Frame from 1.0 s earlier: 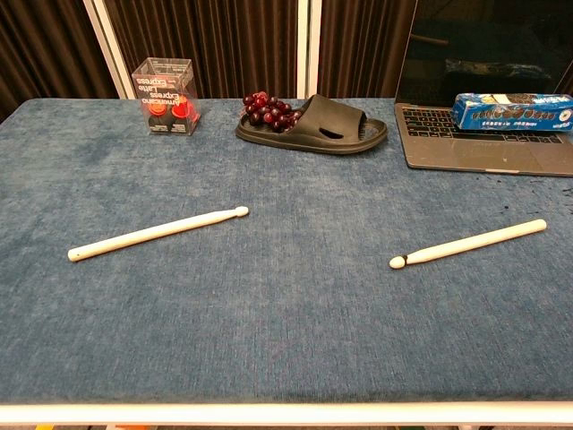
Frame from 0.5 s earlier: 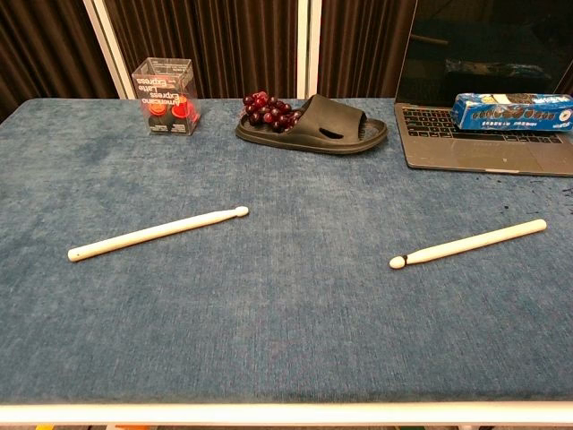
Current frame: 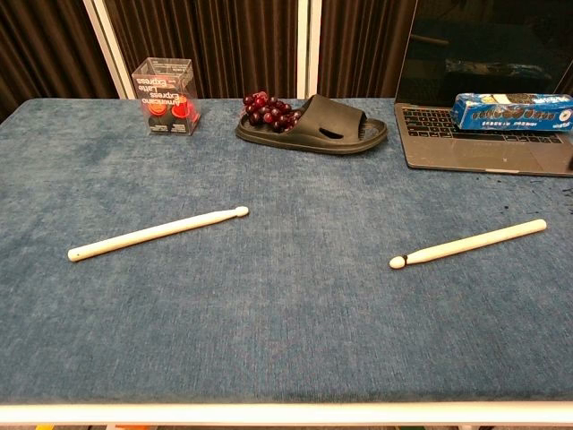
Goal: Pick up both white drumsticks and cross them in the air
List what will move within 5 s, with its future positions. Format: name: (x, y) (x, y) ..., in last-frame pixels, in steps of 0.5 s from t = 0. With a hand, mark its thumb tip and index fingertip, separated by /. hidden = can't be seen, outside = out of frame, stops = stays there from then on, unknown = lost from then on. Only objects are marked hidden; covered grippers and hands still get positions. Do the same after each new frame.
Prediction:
white drumstick with black band: (469, 244) (469, 244) (469, 244) (469, 244) (469, 244) (491, 181) (545, 103) (571, 82) (571, 94) (569, 102) (569, 108)
left robot hand: outside outside outside outside outside outside (102, 228)/(117, 193) (113, 245)/(128, 213) (111, 254)/(123, 227) (112, 254)/(119, 236) (113, 252)/(118, 236)
right robot hand: outside (540, 243)/(518, 219) (523, 236)/(509, 222) (517, 241)/(509, 228) (517, 242)/(509, 228) (549, 192)/(541, 175) outside outside outside outside outside

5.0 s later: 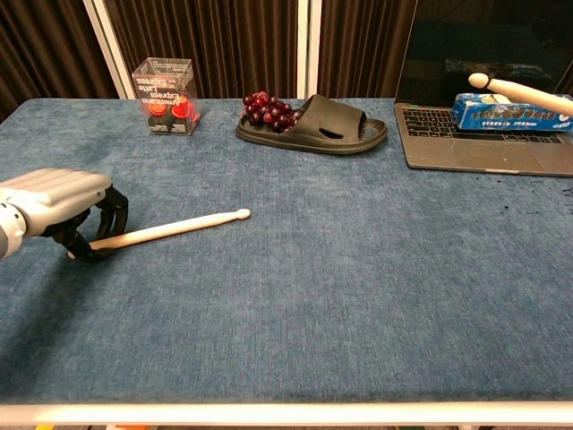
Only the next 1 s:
white drumstick with black band: (569, 108) (562, 119) (407, 113)
plain white drumstick: (159, 233) (179, 186) (256, 120)
left robot hand: (113, 252)/(118, 236) (129, 219)/(132, 202) (199, 173)/(201, 155)

